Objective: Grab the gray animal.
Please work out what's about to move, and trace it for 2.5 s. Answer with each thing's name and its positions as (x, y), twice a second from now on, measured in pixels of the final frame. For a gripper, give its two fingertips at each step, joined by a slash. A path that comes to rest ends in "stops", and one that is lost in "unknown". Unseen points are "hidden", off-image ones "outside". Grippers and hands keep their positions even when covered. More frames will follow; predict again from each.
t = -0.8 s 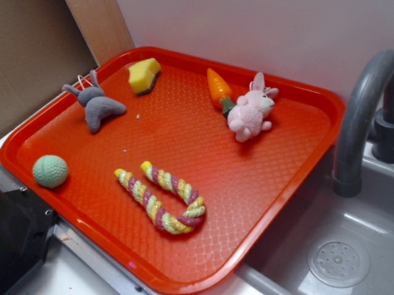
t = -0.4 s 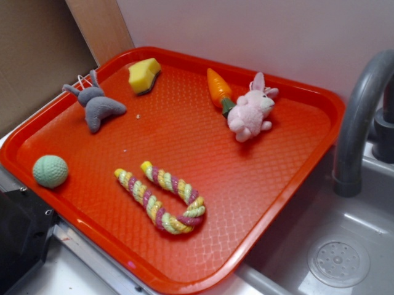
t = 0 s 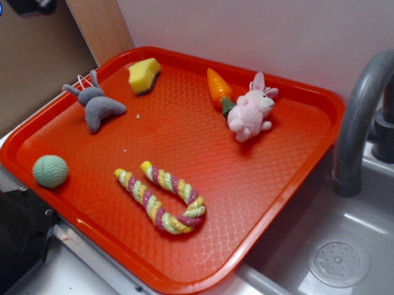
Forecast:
gray plush bunny: (97, 103) (97, 103) (97, 103) (92, 97) (73, 65) (78, 7)
robot's right gripper: outside/(41, 10) (26, 55)/(74, 39) (68, 91)/(107, 72) (96, 114)/(126, 101) (84, 69)/(113, 68) outside/(126, 2)

